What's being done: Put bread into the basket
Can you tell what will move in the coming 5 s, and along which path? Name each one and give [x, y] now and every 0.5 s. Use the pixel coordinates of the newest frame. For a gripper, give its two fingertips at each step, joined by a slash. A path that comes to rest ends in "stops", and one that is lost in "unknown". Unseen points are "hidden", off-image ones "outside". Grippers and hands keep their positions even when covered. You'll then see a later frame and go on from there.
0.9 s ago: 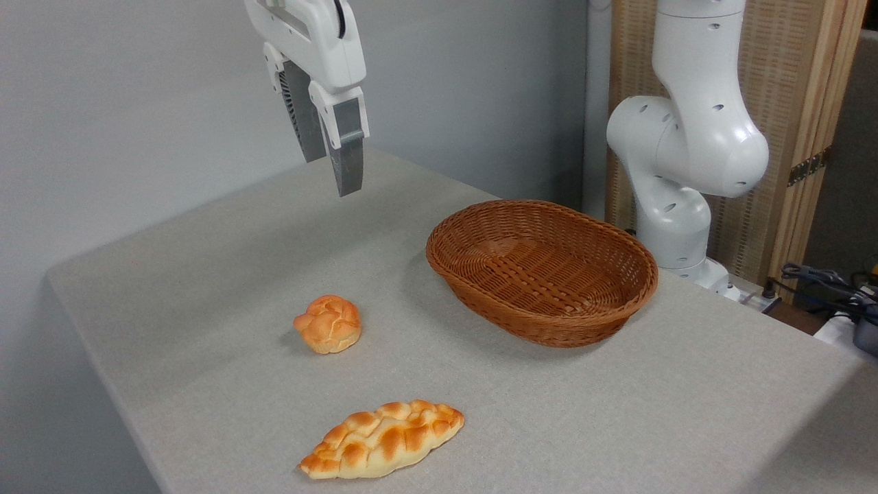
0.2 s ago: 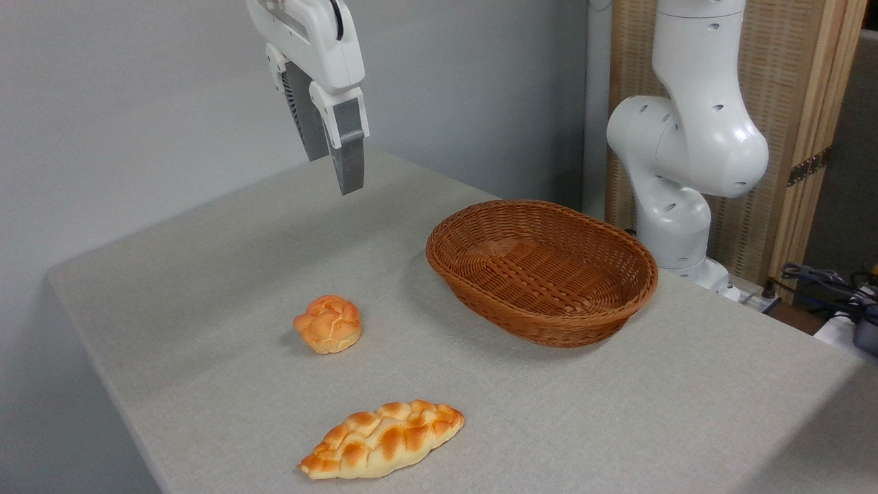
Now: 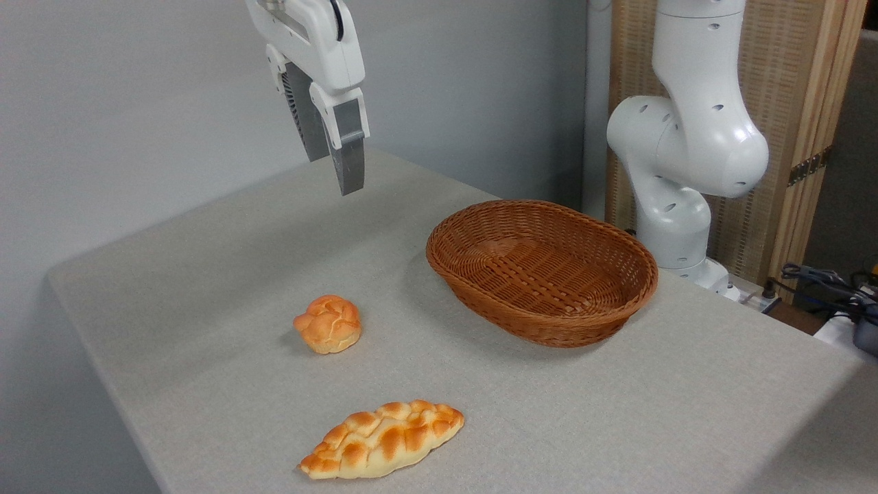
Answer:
small round bread roll: [329, 324] [329, 324] [329, 324] [329, 324] [329, 324] [329, 322] [325, 316] [334, 299] [392, 242] [450, 215] [477, 240]
robot gripper: [353, 191]/[320, 158] [355, 191]/[322, 158] [365, 189]/[332, 156] [359, 240]/[330, 209] [353, 291]/[328, 261] [347, 331]/[326, 303] [340, 328]/[325, 304] [346, 313]/[335, 293] [401, 253]/[392, 237] [458, 226]/[449, 212] [482, 238]/[468, 220]

